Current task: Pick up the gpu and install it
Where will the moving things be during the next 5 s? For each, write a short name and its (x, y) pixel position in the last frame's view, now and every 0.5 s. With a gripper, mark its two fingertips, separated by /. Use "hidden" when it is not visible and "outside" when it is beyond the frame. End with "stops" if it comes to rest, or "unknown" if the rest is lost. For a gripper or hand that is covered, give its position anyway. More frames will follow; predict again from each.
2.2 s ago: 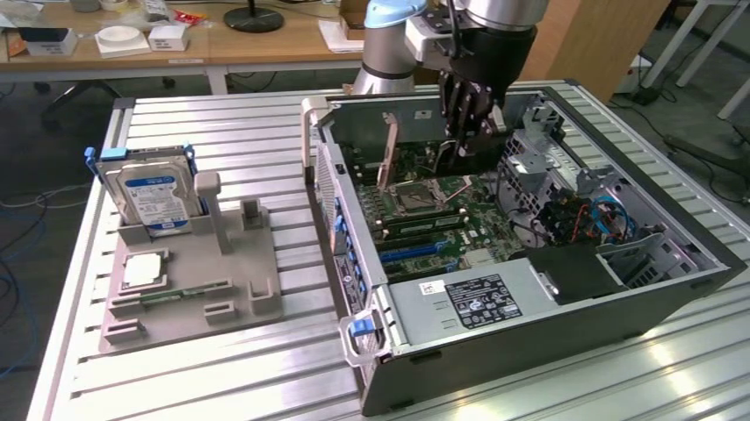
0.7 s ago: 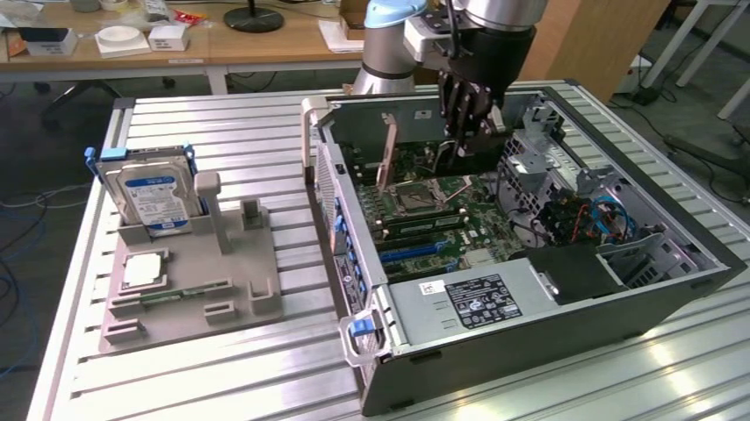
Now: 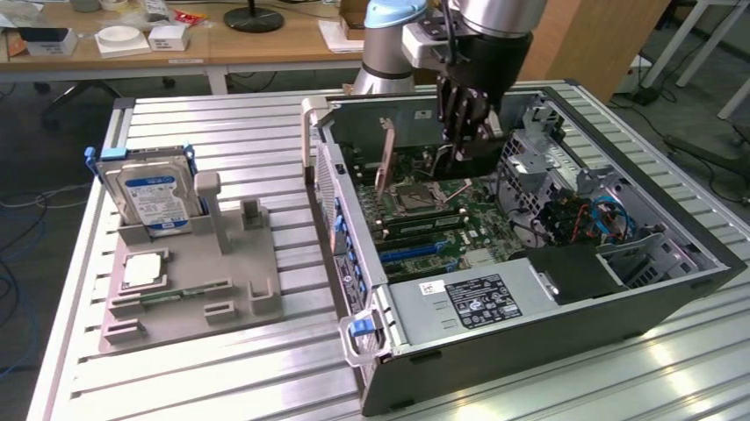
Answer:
black graphics card with metal bracket: (441, 163) (441, 166) (441, 171) (439, 177) (439, 180) (438, 183) (437, 186) (436, 189) stops
gripper: (449, 162)/(454, 171) (450, 166)/(455, 175) (450, 170)/(455, 180) (448, 175)/(453, 184) (447, 179)/(452, 188) (445, 183)/(450, 192) (444, 187)/(449, 196) (444, 188)/(449, 197) (438, 189)/(443, 198) stops

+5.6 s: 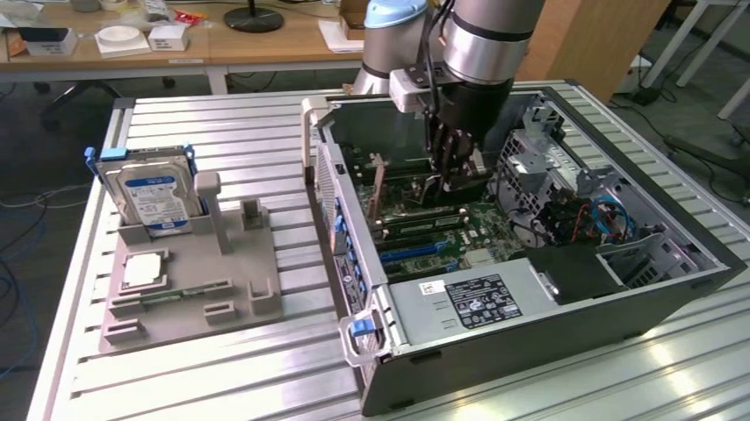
black graphics card with metal bracket: (429, 192) (429, 196) (431, 201) (430, 205) (429, 209) (428, 212) (428, 214) (427, 215) stops
gripper: (437, 190)/(442, 199) (438, 194)/(443, 203) (439, 199)/(445, 209) (439, 203)/(444, 212) (438, 207)/(443, 216) (437, 210)/(442, 220) (436, 211)/(441, 221) stops

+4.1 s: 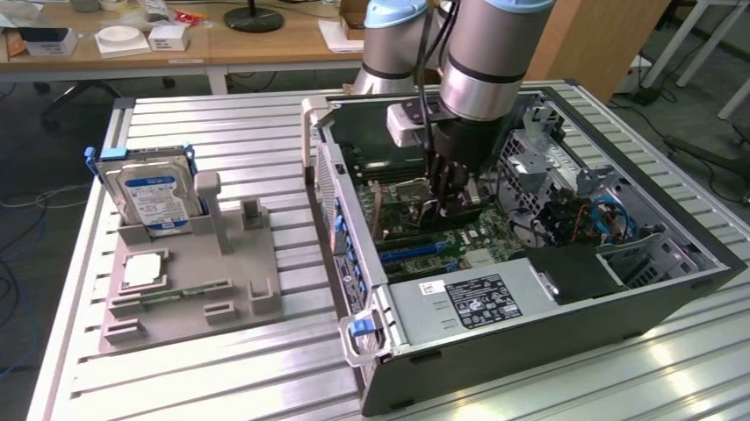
black graphics card with metal bracket: (425, 215) (425, 217) (422, 219) (420, 221) (419, 224) (418, 226) (417, 229) (416, 230) stops
gripper: (435, 212)/(439, 222) (434, 214)/(438, 223) (432, 216)/(437, 226) (429, 218)/(434, 228) (429, 221)/(433, 230) (428, 223)/(432, 233) (426, 226)/(431, 235) stops

